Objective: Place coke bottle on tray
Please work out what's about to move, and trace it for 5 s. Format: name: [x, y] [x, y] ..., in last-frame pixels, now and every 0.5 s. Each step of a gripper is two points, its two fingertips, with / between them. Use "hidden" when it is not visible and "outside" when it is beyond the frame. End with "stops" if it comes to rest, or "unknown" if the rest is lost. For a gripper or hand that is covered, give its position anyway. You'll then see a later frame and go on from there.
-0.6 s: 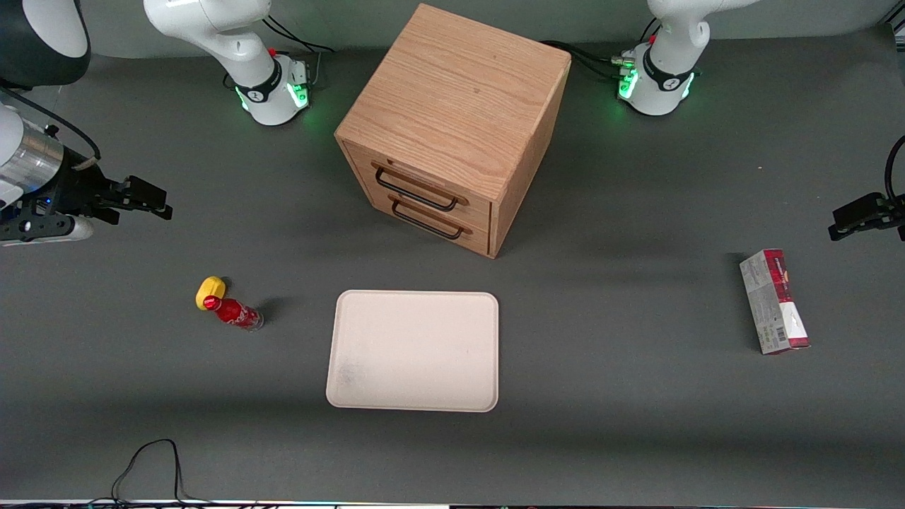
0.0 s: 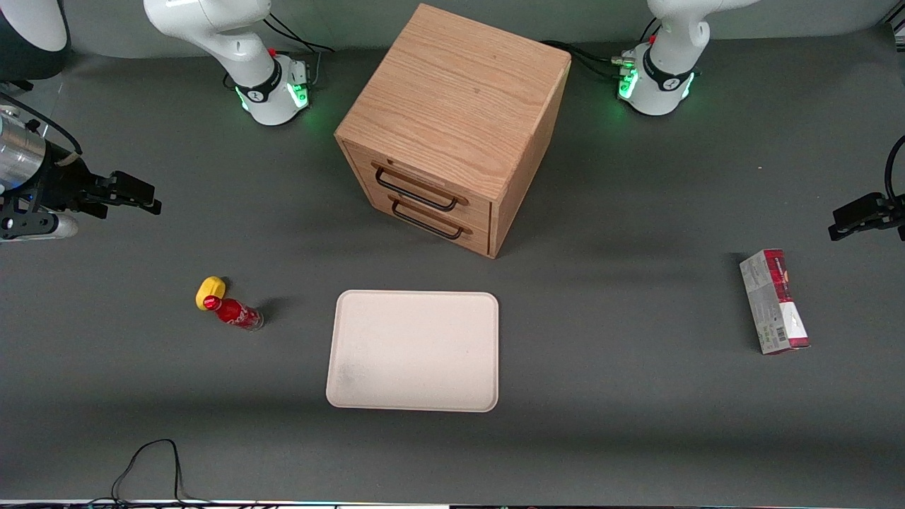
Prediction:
red coke bottle: [236, 312] [236, 312] [236, 312] [236, 312] [236, 312] [236, 312] [236, 312] [236, 312] [232, 307] [208, 283] [159, 248]
gripper: [109, 214]/[159, 210] [110, 213]/[159, 210] [95, 239]/[148, 236] [102, 248]/[155, 245] [155, 291]/[201, 290] [186, 303]/[227, 302] [192, 301]/[230, 299] [204, 302]/[224, 301] [208, 301]/[221, 301] [174, 269]/[189, 268] [118, 231]/[136, 230]

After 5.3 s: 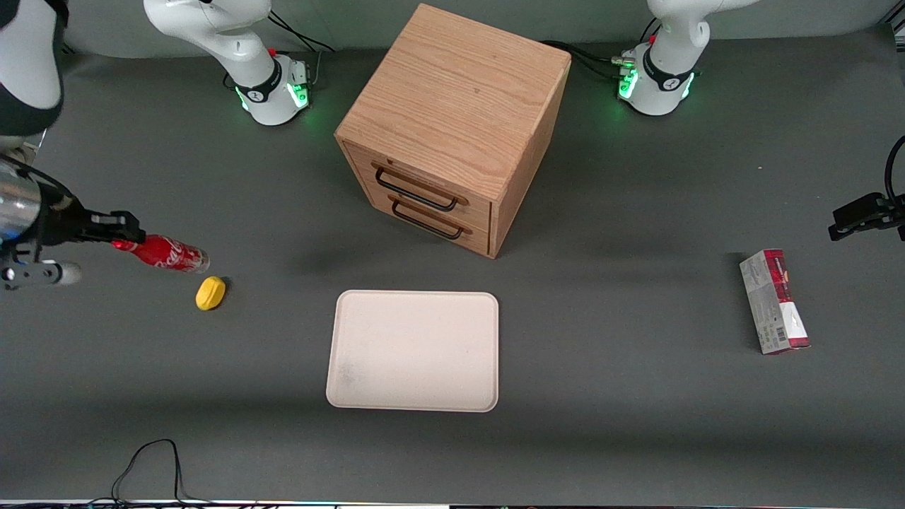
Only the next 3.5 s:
red coke bottle: [165, 253] [280, 319] [342, 369] [346, 372] [351, 373] stops
gripper: [126, 239]/[143, 237] [254, 309]/[269, 313] [321, 354]/[334, 359] [325, 358]/[338, 363] [313, 356]/[345, 366] [305, 352]/[346, 365] [255, 320]/[302, 331] [174, 263]/[223, 264]

